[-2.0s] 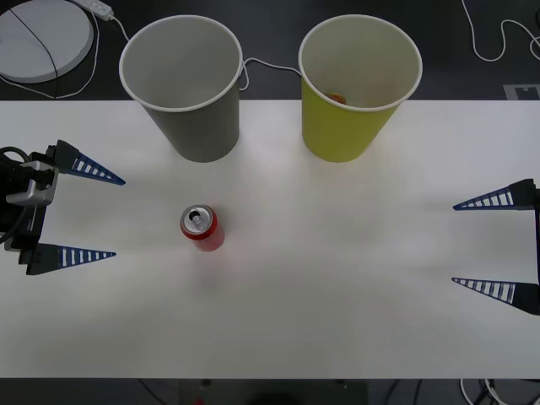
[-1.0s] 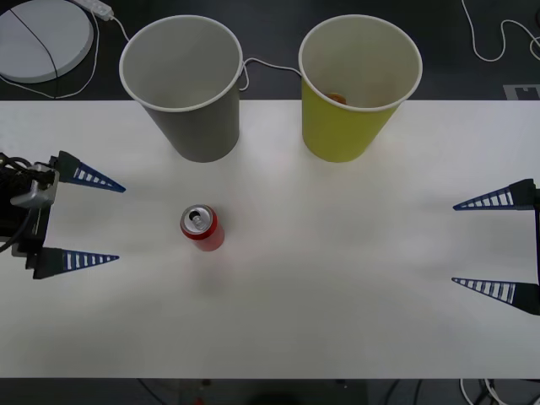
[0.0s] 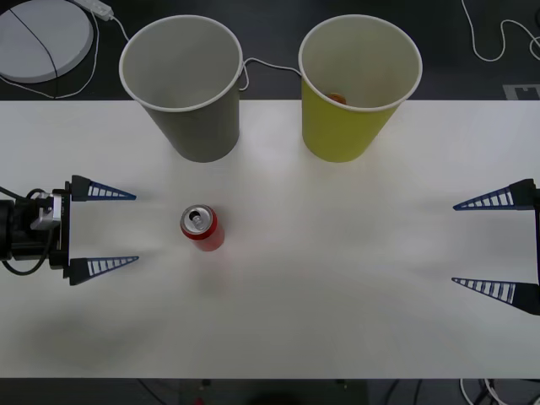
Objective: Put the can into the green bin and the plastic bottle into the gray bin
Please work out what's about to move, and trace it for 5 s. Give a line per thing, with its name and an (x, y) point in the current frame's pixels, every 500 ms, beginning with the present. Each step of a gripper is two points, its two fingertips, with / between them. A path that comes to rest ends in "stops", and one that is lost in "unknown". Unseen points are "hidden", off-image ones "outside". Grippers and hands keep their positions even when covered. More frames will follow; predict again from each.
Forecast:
red soda can: (202, 228) (202, 228) (202, 228) (202, 228) (203, 227) (205, 226) (207, 222) (187, 217) (163, 210) (138, 202) (130, 187)
robot's left gripper: (138, 258)/(136, 202) (160, 261)/(153, 209) (182, 260)/(172, 209) (206, 254)/(193, 205) (223, 248)/(210, 199) (228, 239)/(220, 209) (225, 228)/(222, 216) (207, 223)/(204, 211) (179, 223)/(177, 210) (157, 218)/(154, 205) (138, 199)/(134, 186)

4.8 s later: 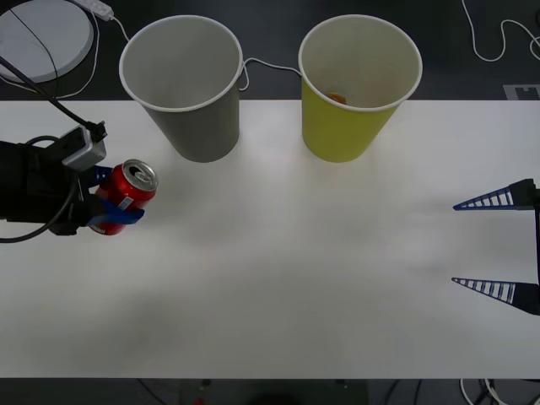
red soda can: (123, 197) (139, 172) (168, 140) (250, 84) (339, 43) (372, 25) (371, 14) (370, 67) (363, 109) (359, 114) (359, 113)
robot's left gripper: (144, 206)/(140, 193) (138, 189)/(135, 175) (184, 157)/(180, 143) (260, 104)/(255, 90) (356, 54)/(348, 42) (397, 21)/(386, 10) (390, 10)/(379, 0) (407, 23)/outside (404, 32)/outside (353, 46)/(322, 0) (257, 76)/(235, 27)

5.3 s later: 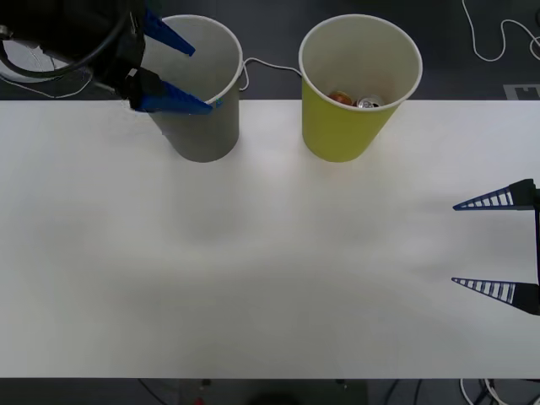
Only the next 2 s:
robot's left gripper: (218, 101)/(201, 49) (158, 145)/(153, 86) (123, 182)/(124, 118) (99, 204)/(101, 139) (84, 224)/(90, 158)

